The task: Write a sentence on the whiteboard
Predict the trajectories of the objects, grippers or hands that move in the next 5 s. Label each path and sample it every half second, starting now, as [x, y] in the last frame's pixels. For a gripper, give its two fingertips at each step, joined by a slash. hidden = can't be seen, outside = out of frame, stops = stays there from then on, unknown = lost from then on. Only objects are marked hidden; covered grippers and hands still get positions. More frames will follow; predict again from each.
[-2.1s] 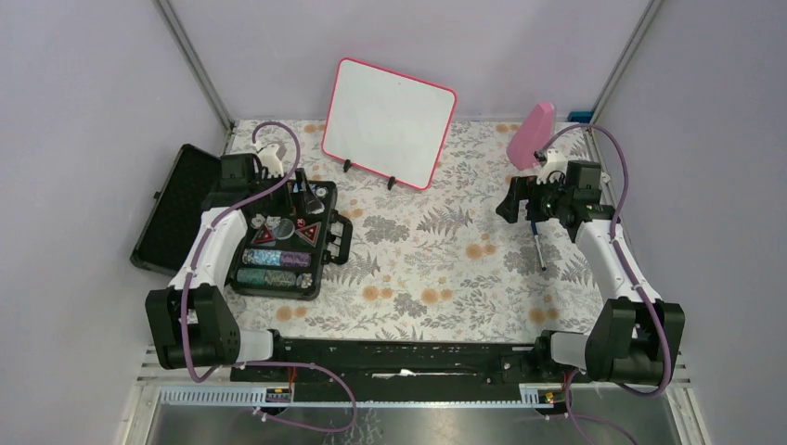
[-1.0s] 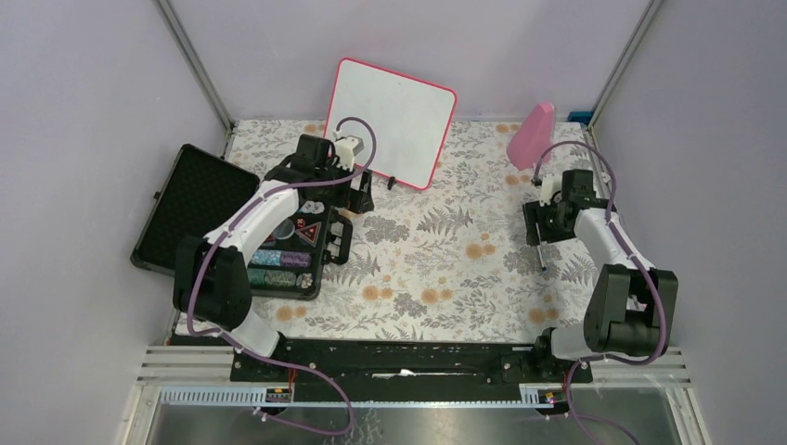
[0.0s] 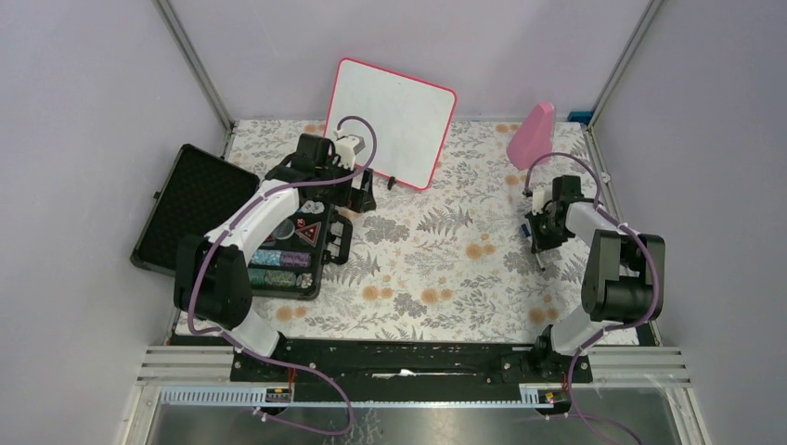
white marker pen: [535, 248] [485, 257] [444, 268] [440, 279] [434, 256] [427, 214] [429, 208] [429, 209] [429, 210] [429, 210] [442, 191]
blue marker cap: [528, 230] [471, 239] [423, 251] [417, 264] hidden hidden hidden hidden hidden hidden hidden
robot's left gripper: [348, 196]/[375, 206] [368, 191]/[385, 214] [413, 235]/[409, 272] [422, 265]/[417, 285] [402, 250]/[402, 253] [403, 224]/[404, 226] [406, 221]/[407, 223] [408, 221]/[408, 223] [410, 222]/[410, 224] [411, 224]/[412, 226] [413, 215]/[413, 217]
robot's right gripper: [535, 250]/[535, 250] [467, 234]/[467, 234] [444, 270]/[444, 270] [440, 284]/[440, 284] [444, 243]/[451, 234] [435, 203]/[439, 205] [427, 203]/[429, 205] [423, 209]/[425, 211] [422, 209]/[423, 210] [421, 212]/[422, 212] [427, 200]/[428, 201]

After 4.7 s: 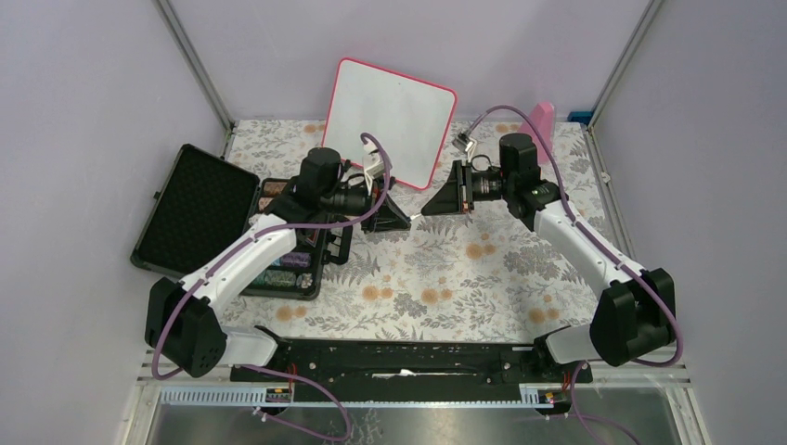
white marker pen: [429, 210] [453, 174] [473, 162] [481, 170] [486, 178] [493, 175] [500, 172] [504, 173] [505, 173] [507, 173] [513, 172]
red-framed whiteboard: [389, 123] [389, 123] [389, 123] [389, 123] [389, 123] [389, 123] [389, 123] [389, 123] [389, 124] [393, 126] [410, 136]
robot's left gripper: [411, 224]/[411, 226] [412, 208]/[413, 211] [386, 239]/[387, 241] [374, 256]/[375, 259] [372, 257]/[377, 267] [377, 240]/[384, 252] [383, 187]/[395, 193] [385, 182]/[395, 186] [386, 181]/[394, 185] [392, 184]/[395, 185] [419, 198]/[423, 200]
robot's right gripper: [422, 210]/[422, 211] [435, 189]/[435, 189] [473, 151]/[474, 152] [479, 176]/[480, 176] [482, 176]/[484, 177] [483, 176]/[485, 176] [497, 171]/[499, 172] [503, 171]/[504, 172] [503, 171]/[504, 172] [506, 171]/[507, 171] [514, 169]/[515, 169]

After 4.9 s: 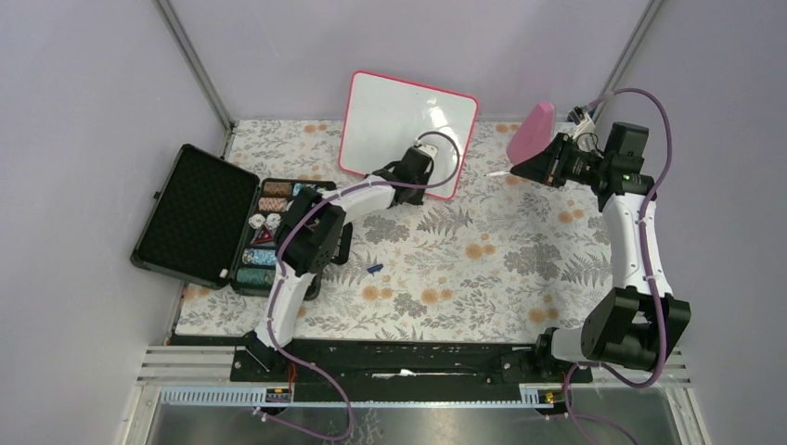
red-framed whiteboard: [408, 135] [422, 142] [436, 149] [439, 150] [438, 150] [437, 150] [436, 151] [434, 152] stops
robot's left gripper: [415, 196]/[418, 197] [436, 212]/[442, 214] [403, 185]/[421, 190] [371, 193]/[383, 196] [377, 195]/[389, 198] [383, 195]/[391, 197] [387, 198]/[392, 199] [395, 216]/[408, 220] [408, 228]/[423, 234] [387, 207]/[401, 211] [394, 201]/[400, 202]

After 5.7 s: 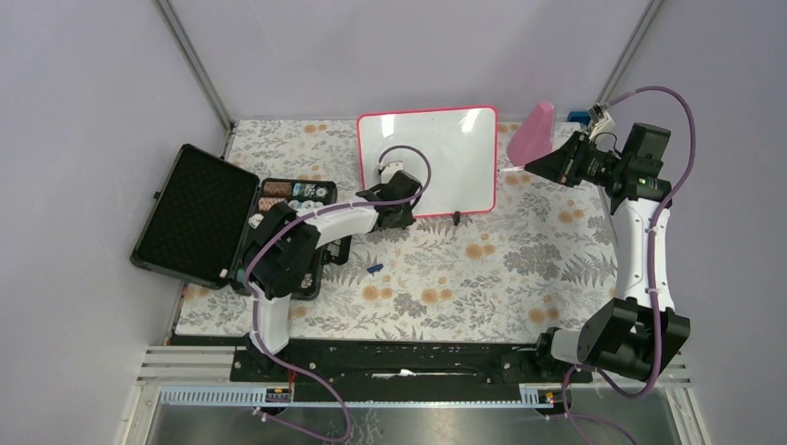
white marker pen: [526, 167] [531, 166] [535, 164] [536, 163] [516, 164] [484, 167] [473, 177] [463, 175] [447, 162] [432, 147] [414, 139]
red-framed whiteboard: [428, 163] [433, 170] [438, 177] stops
robot's left gripper: [403, 220]/[408, 220] [422, 230]/[426, 229] [423, 241]/[428, 240] [411, 259]/[443, 257] [401, 227]/[425, 236] [332, 177]/[358, 181] [350, 198]/[369, 198] [365, 186]/[377, 188] [380, 169]/[381, 169] stops
robot's right gripper: [527, 166]/[528, 166] [535, 161]/[536, 161] [535, 163]/[536, 163] [535, 163]/[536, 163] [526, 165]/[527, 165] [485, 164]/[487, 163] [473, 174]/[474, 173] [462, 175]/[464, 173] [444, 164]/[446, 162] [427, 147]/[428, 145] [408, 141]/[410, 139]

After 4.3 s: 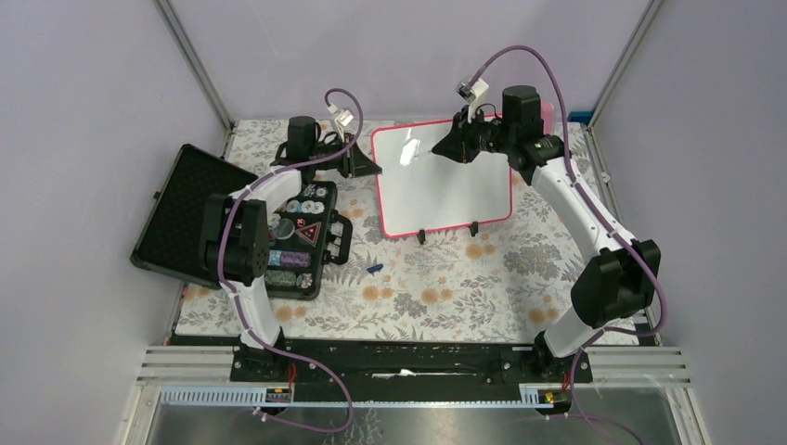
white marker pen: [438, 150] [420, 142] [407, 132] [406, 134] [405, 136] [405, 147] [407, 156] [406, 147] [405, 137] stops
robot's right gripper: [433, 149]/[435, 148] [411, 147]/[412, 146] [399, 132]/[400, 130] [398, 135]/[400, 133] [398, 135]/[399, 133] [398, 146]/[399, 145] [401, 158]/[402, 156] [396, 137]/[398, 135] stops

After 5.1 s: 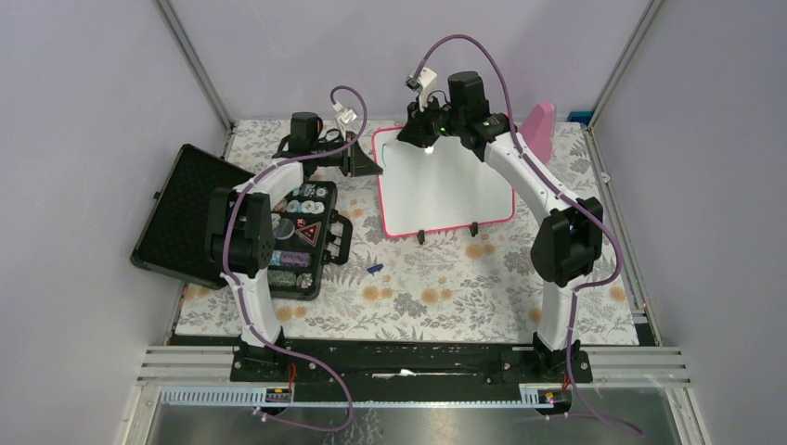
white marker pen: [405, 138] [408, 140] [410, 143] [408, 145] [407, 147] [404, 149] [407, 151] [413, 153] [412, 154] [413, 154] [422, 145]
robot's right gripper: [399, 137]/[401, 135] [402, 140]/[404, 138] [405, 144]/[406, 142] [400, 146]/[402, 144] [399, 147]/[401, 145] [396, 151]/[397, 150] [400, 150]/[401, 148] [407, 154]/[408, 152] [401, 156]/[402, 154] [406, 155]/[407, 153] [421, 142]/[423, 140]

